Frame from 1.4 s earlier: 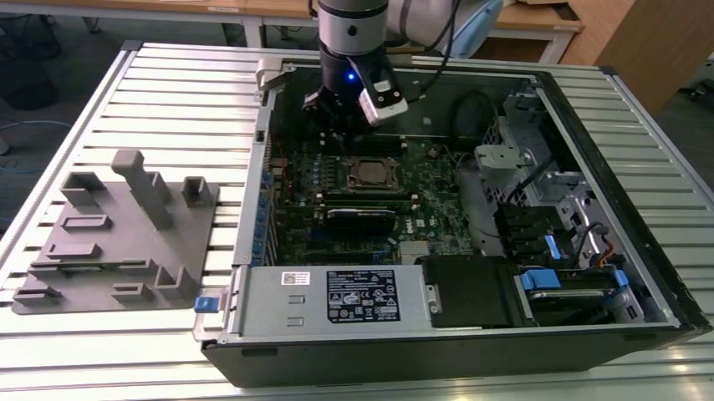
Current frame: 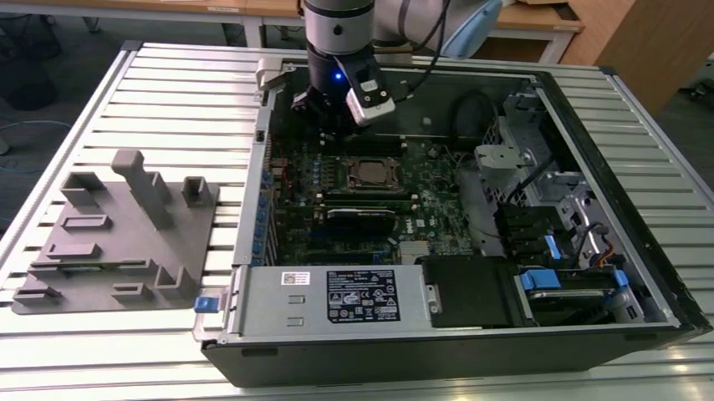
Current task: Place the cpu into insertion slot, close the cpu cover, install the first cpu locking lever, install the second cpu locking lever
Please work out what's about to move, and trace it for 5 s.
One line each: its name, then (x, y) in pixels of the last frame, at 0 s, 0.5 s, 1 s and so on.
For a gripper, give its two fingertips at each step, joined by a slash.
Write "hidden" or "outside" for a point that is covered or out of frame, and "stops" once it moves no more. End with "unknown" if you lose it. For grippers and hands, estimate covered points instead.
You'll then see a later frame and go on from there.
gripper: (341, 158)/(341, 158) (340, 156)/(340, 156) (332, 156)/(332, 156) (329, 151)/(329, 151) (328, 147)/(328, 147) (328, 147)/(328, 147) (328, 145)/(328, 145) (328, 144)/(328, 144) (329, 142)/(329, 142) (331, 140)/(331, 140) (339, 140)/(339, 140)

